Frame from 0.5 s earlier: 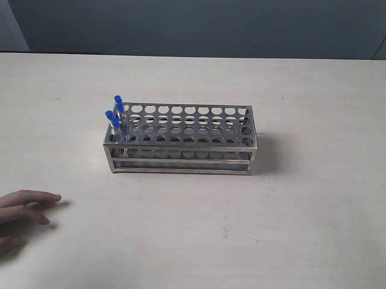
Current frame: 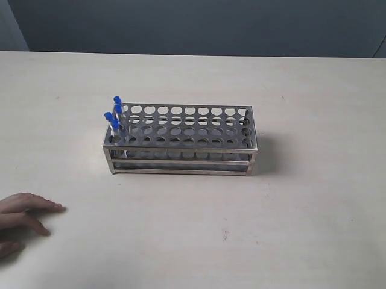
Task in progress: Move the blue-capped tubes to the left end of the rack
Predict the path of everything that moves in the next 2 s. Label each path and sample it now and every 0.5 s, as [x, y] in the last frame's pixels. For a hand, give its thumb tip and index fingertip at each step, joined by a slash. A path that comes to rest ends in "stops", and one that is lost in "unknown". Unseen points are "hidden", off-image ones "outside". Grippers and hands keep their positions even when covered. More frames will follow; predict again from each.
human hand: [19, 246]/[48, 234] [18, 247]/[46, 236] [16, 248]/[44, 239] stops

